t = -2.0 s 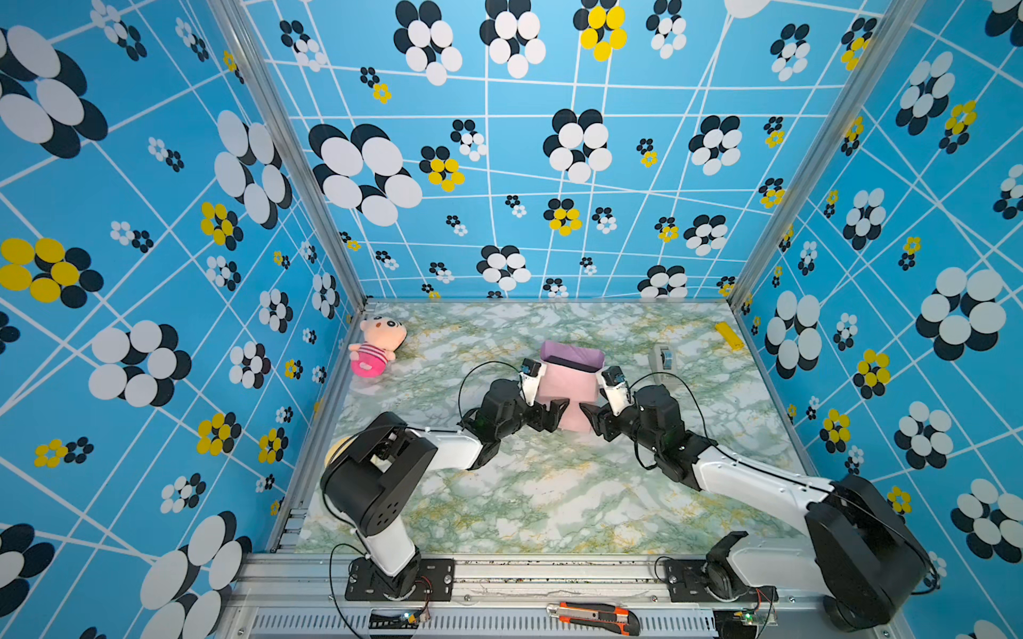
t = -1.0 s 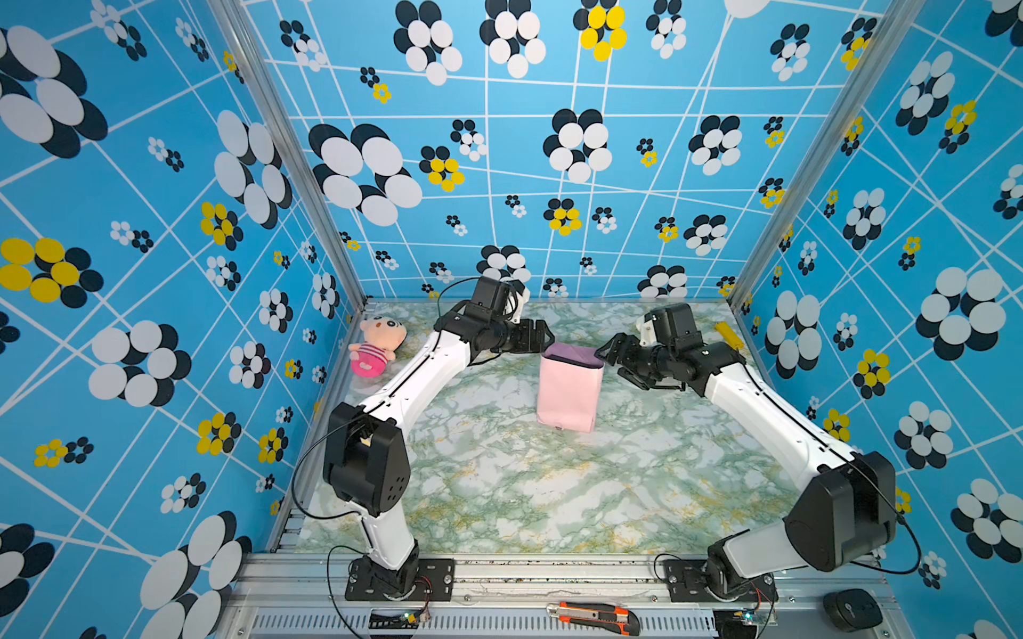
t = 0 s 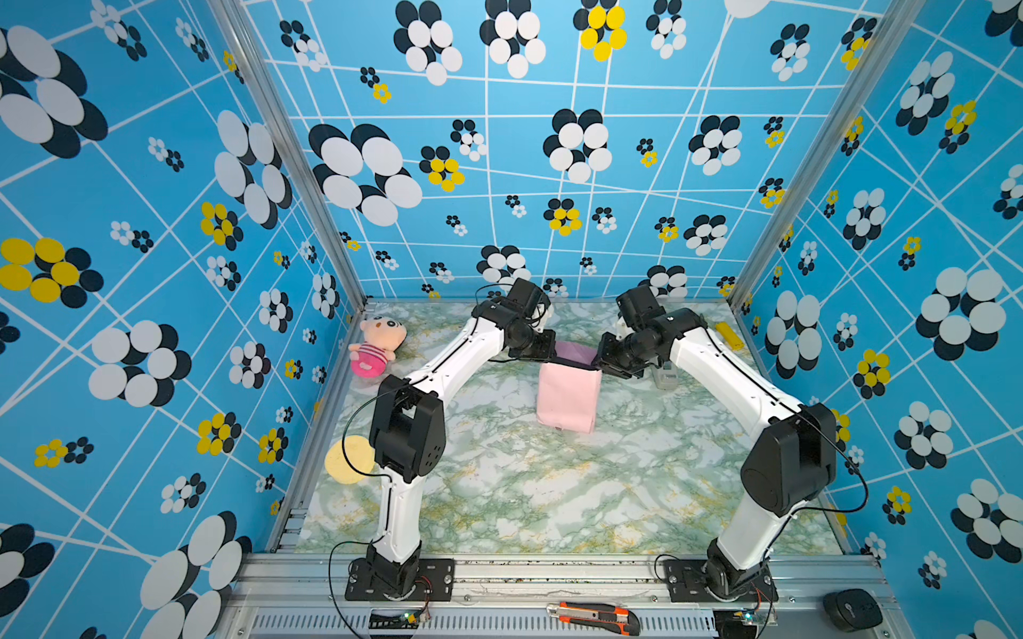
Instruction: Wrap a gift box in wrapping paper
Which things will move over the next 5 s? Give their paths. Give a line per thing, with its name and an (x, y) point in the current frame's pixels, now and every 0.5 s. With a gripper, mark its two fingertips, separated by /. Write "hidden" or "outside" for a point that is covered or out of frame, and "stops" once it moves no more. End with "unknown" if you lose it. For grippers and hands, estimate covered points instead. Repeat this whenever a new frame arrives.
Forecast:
robot's left gripper: (548, 356)/(555, 356) (548, 357)/(550, 358) (548, 359)/(549, 359) (544, 371)/(545, 371) (535, 376)/(554, 377) (497, 357)/(521, 354) (496, 375)/(519, 373) (502, 378)/(525, 377) (510, 380)/(537, 390) (528, 381)/(552, 404) (538, 375)/(561, 395)
robot's right gripper: (592, 365)/(603, 370) (588, 369)/(604, 375) (595, 375)/(597, 375) (594, 377)/(595, 377) (592, 387)/(611, 391) (573, 365)/(585, 365) (562, 393)/(570, 393) (563, 397)/(570, 397) (557, 378)/(574, 377) (597, 391)/(633, 377) (585, 405)/(612, 389)

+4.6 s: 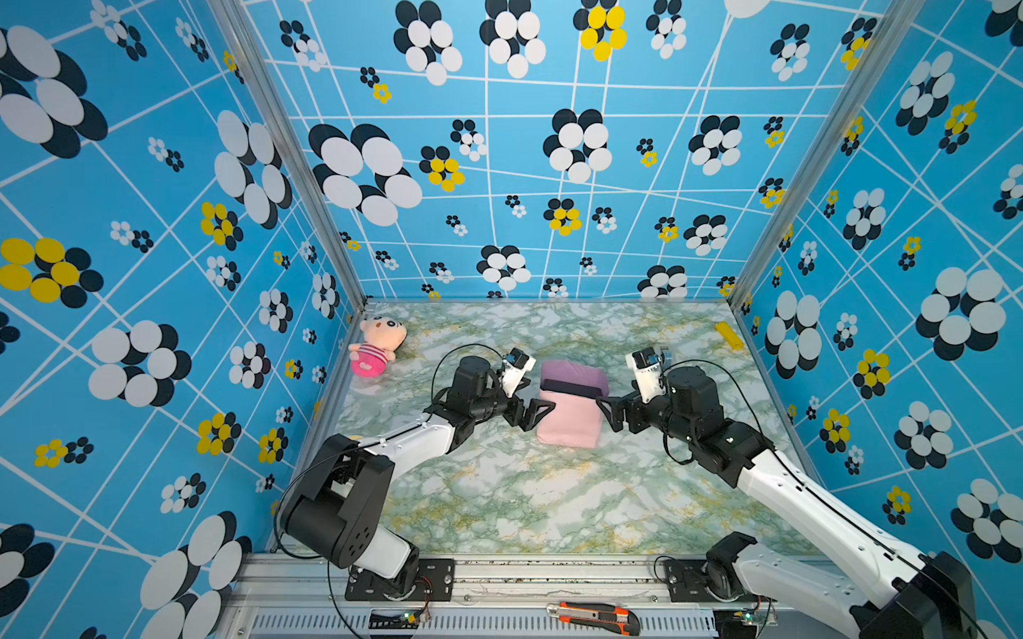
robot's right gripper: (597, 399)/(631, 384) (582, 402)/(608, 387) (584, 394)/(605, 388) (587, 389)/(611, 386) (591, 398)/(609, 398) (592, 395)/(609, 397) (597, 398)/(610, 399) (600, 401)/(605, 401) (591, 401)/(596, 400) (583, 402)/(592, 400) (578, 398)/(585, 398)

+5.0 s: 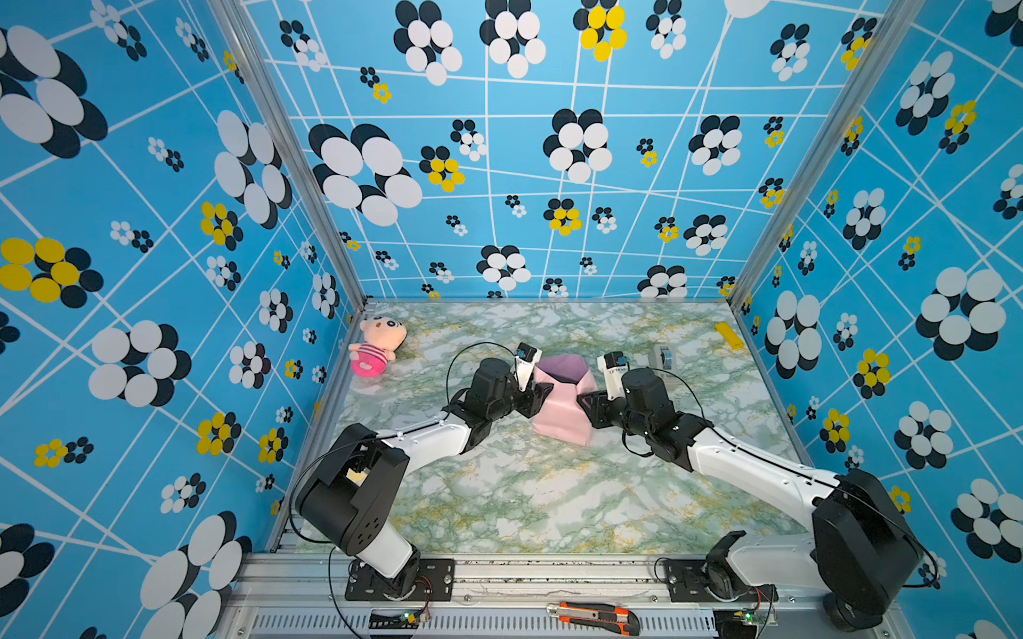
robot's left gripper: (534, 377)/(551, 387) (527, 380)/(546, 390) (534, 385)/(541, 388) (538, 385)/(542, 387) (539, 387)/(545, 392) (551, 393)/(556, 399) (529, 373)/(550, 390) (509, 374)/(536, 388) (523, 378)/(542, 387) (541, 383)/(543, 384) (533, 377)/(542, 381)

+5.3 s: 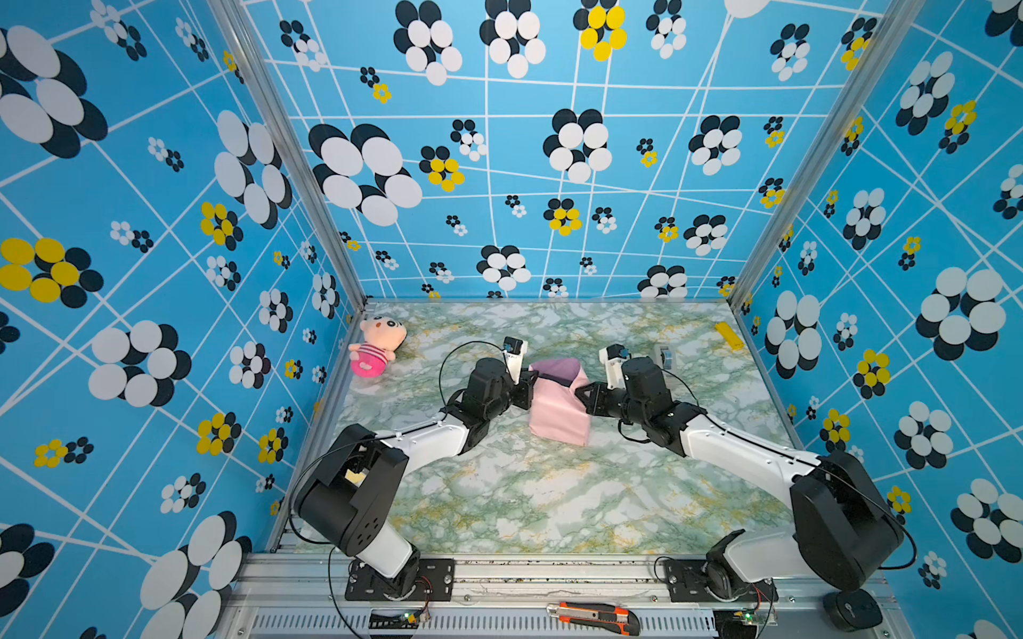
robot's left gripper: (530, 370)/(536, 372) (531, 373)/(541, 378) (539, 380)/(542, 382) (518, 370)/(535, 377) (530, 380)/(533, 381) (544, 383)/(544, 384) (552, 386)/(558, 392) stops
robot's right gripper: (576, 393)/(579, 393) (576, 393)/(579, 393) (576, 393)/(579, 393) (576, 393)/(579, 393) (576, 393)/(579, 393) (577, 393)/(579, 393) (577, 393)/(579, 393) (574, 392)/(583, 394) (587, 397)/(603, 397) (574, 390)/(590, 383) (570, 384)/(581, 377)

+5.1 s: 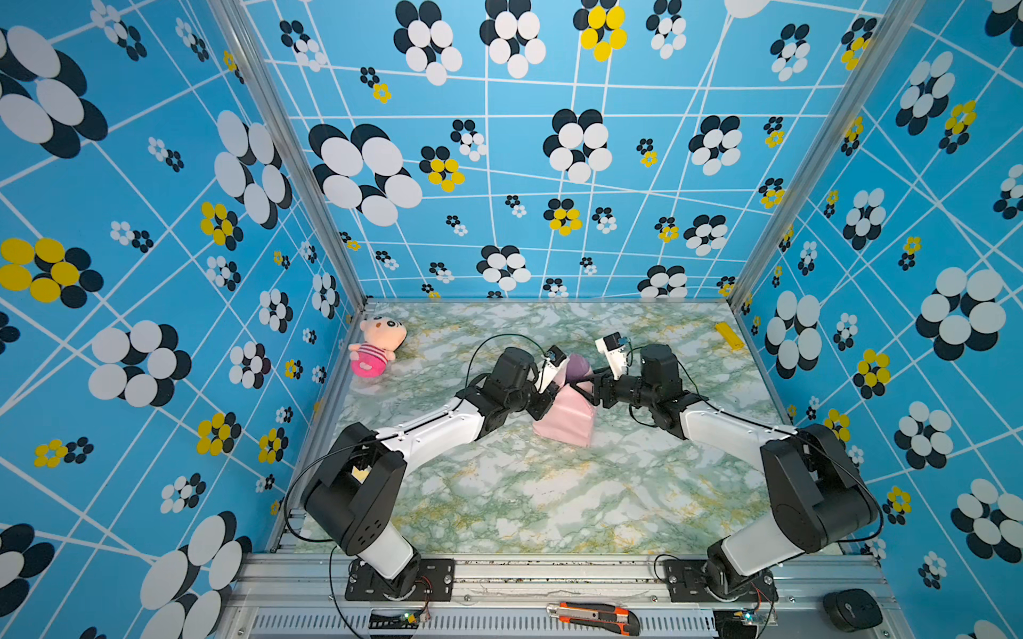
robot's right gripper: (571, 383)/(582, 376) (580, 386)/(595, 380) (592, 394)/(616, 392) (598, 397)/(608, 398) (593, 387)/(603, 387) (590, 390)/(609, 391) (591, 393)/(603, 394) (586, 392)/(590, 391) (582, 392)/(587, 391) (609, 377)/(624, 381) (598, 383)/(604, 385)

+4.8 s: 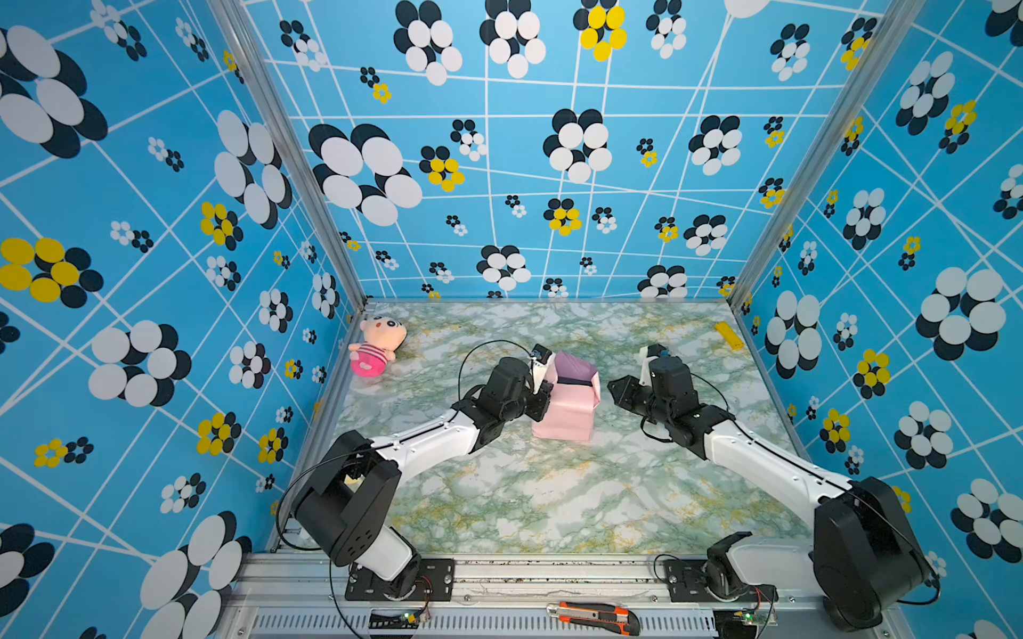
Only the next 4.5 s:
robot's right gripper: (608, 384)/(613, 387) (589, 388)/(595, 389) (574, 388)/(591, 387) (567, 383)/(582, 376) (561, 381)/(574, 372) (567, 371)/(579, 362) (559, 376)/(565, 369) stops

